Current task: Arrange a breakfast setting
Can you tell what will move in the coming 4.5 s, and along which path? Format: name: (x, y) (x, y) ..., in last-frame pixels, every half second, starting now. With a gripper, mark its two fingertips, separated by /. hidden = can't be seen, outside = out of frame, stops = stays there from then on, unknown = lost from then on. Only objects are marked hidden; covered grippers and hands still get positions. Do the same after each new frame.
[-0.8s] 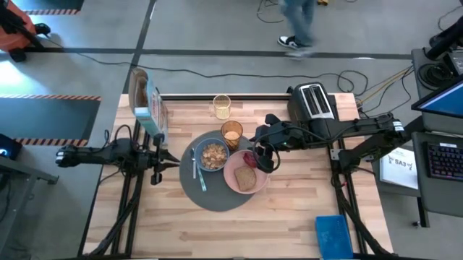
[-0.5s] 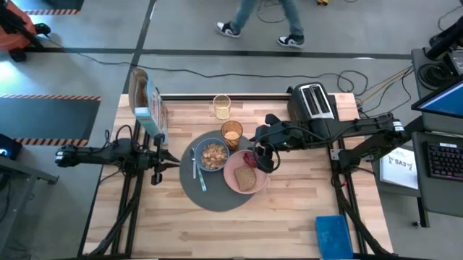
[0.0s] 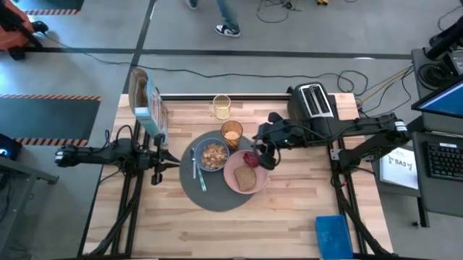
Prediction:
robot's right gripper: (255, 141)/(256, 135) (279, 129)/(281, 126) (293, 133)/(293, 128) (307, 130)/(307, 125) (305, 127)/(306, 123) stops

